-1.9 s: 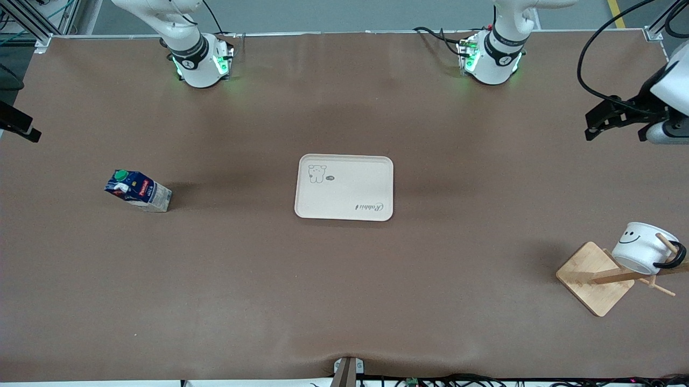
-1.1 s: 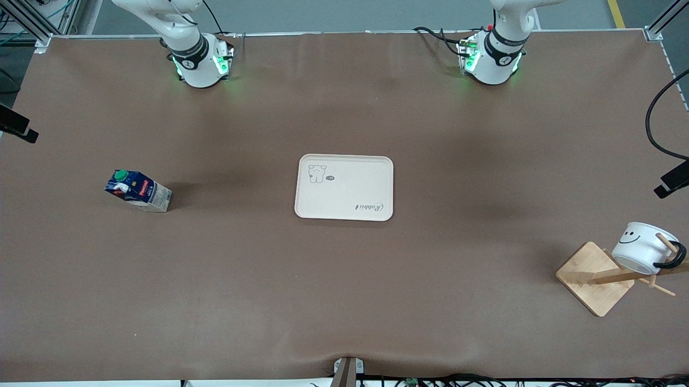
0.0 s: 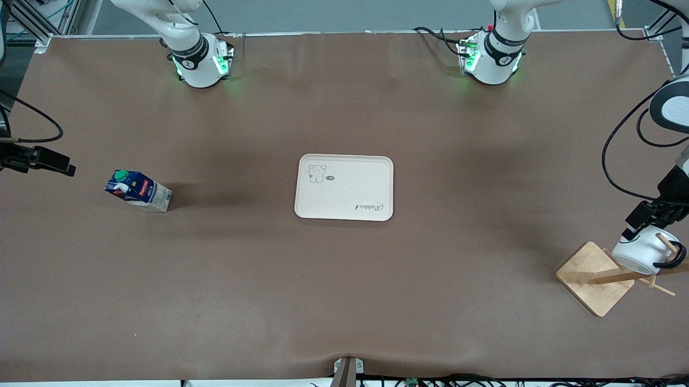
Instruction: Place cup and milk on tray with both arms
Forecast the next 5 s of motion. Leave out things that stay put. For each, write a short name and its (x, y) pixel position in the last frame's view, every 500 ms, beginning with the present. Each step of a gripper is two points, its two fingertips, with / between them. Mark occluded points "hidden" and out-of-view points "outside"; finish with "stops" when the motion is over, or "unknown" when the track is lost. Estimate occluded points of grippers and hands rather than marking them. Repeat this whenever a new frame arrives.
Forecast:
white smiley cup: (647, 248) (649, 247) (644, 242) (613, 219) (533, 208) hidden hidden hidden hidden hidden (374, 178)
blue and white milk carton: (139, 190) (139, 190) (139, 190) (139, 190) (139, 190) (139, 190) (139, 190) (135, 186) (130, 180) (185, 183) (240, 186)
robot's left gripper: (630, 235)/(655, 230) (634, 243)/(637, 243) (629, 240)/(630, 240) (596, 215)/(597, 215) (525, 207)/(526, 207) (398, 195)/(399, 194) (355, 179)/(356, 178) (362, 177)/(363, 176) (364, 179)/(367, 176) (357, 196)/(374, 180) (396, 214)/(421, 192)
robot's right gripper: (29, 169)/(72, 172) (37, 176)/(78, 179) (49, 180)/(87, 184) (53, 183)/(88, 190) (85, 174)/(111, 182) (99, 181)/(125, 187) (111, 182)/(136, 187) (112, 180)/(131, 183) (90, 174)/(109, 176) (134, 177)/(155, 180) (219, 180)/(240, 181)

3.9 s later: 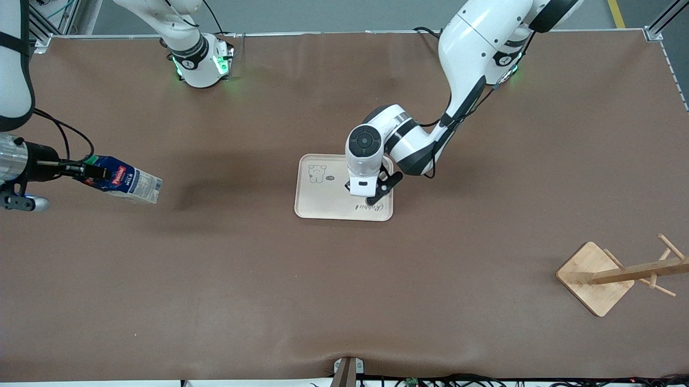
blue and white milk carton: (122, 180) (177, 182) (232, 185) (279, 184) (304, 179) (312, 175) (317, 172) stops
robot's left gripper: (364, 177)/(365, 176) (357, 194)/(373, 179) (388, 209)/(412, 188) (454, 236)/(484, 216) (517, 230)/(552, 213) (556, 215)/(600, 201) (597, 182)/(649, 177) (607, 128)/(662, 125) (604, 116)/(658, 116) (578, 114)/(628, 117) (570, 109)/(621, 112)
robot's right gripper: (92, 172)/(110, 175) (123, 178)/(143, 181) (208, 178)/(229, 179) (269, 179)/(289, 180) (283, 167)/(303, 168) (296, 164)/(315, 165) (296, 165)/(324, 165) (270, 158)/(304, 161) (220, 175)/(256, 181) (134, 162)/(174, 170) (81, 158)/(124, 161)

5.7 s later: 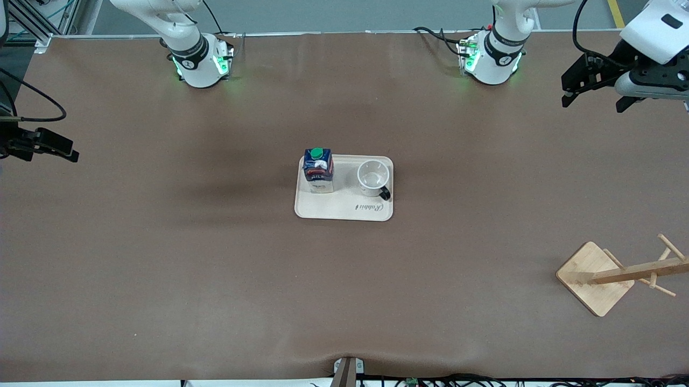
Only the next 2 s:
robot's left gripper: (564, 103)/(615, 107) (563, 103)/(612, 104) (566, 109)/(615, 108) (580, 110)/(630, 107) (585, 109)/(636, 106)
robot's right gripper: (32, 157)/(74, 158) (12, 136)/(55, 140) stops

